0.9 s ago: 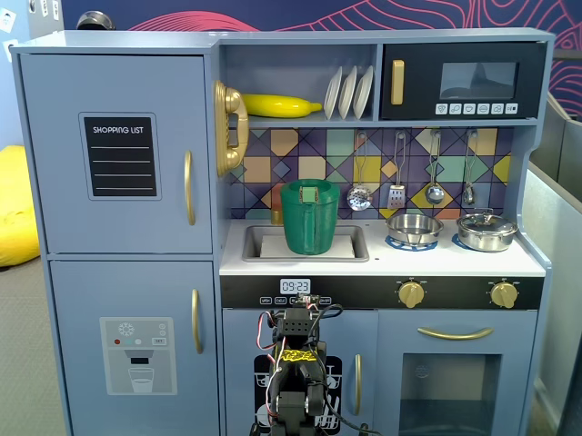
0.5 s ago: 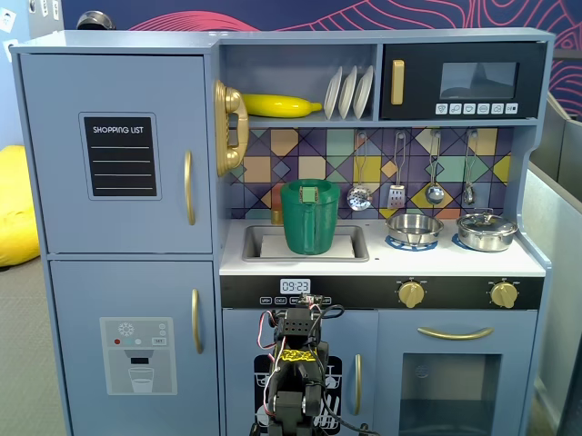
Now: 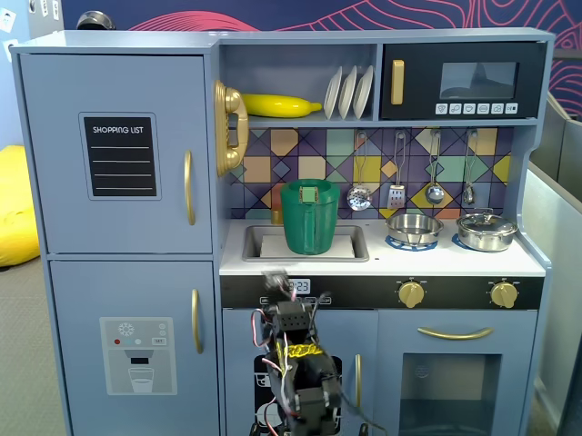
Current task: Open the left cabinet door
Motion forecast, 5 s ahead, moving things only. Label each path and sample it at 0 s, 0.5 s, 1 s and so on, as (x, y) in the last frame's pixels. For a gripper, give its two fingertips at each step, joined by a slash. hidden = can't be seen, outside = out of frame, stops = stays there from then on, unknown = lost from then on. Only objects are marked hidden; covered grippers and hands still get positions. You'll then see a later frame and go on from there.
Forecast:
blue cabinet door with shopping list: (121, 156) (121, 156) (121, 156) (118, 159) (109, 164) (107, 165) (107, 165) (83, 172) (69, 175) stops
gripper: (287, 354)/(286, 354) (228, 237)/(219, 240) (206, 206)/(191, 211) (181, 195)/(166, 201) (160, 207)/(147, 215) (192, 219)/(182, 224) (196, 219)/(196, 219) (132, 236)/(132, 236) (209, 262)/(209, 262) (302, 373)/(301, 373) (306, 390)/(305, 390)

